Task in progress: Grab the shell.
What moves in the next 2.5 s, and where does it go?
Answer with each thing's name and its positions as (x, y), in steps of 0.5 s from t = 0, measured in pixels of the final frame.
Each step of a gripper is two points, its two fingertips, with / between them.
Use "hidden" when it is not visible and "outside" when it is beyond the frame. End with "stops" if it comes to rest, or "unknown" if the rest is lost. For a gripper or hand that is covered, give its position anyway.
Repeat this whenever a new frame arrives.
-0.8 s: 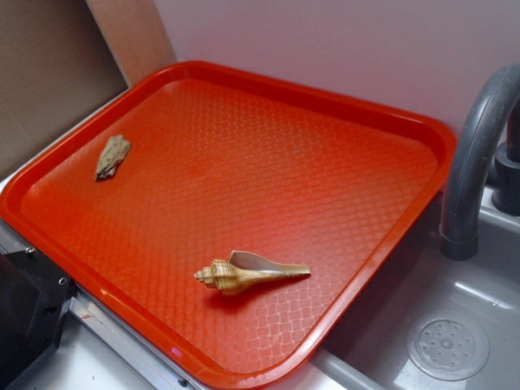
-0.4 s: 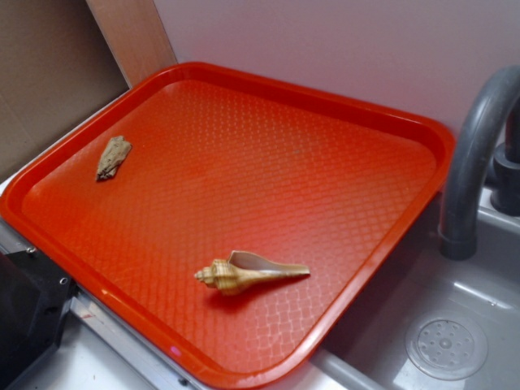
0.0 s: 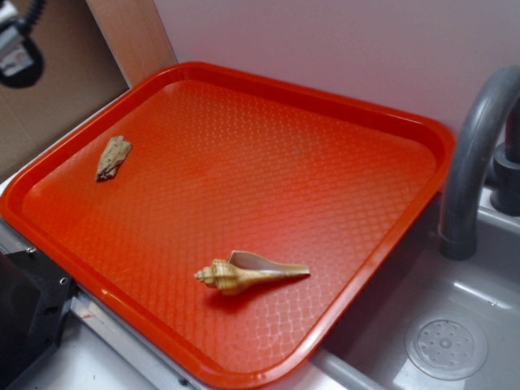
tan spiral seashell: (245, 273) (245, 273) (246, 273) (246, 273) (246, 272) (209, 286)
robot's right gripper: (8, 26)/(31, 58) (159, 81)/(164, 131) (224, 195)/(222, 254) (245, 261)/(243, 322) (264, 277)/(264, 325) (225, 270)/(225, 314)

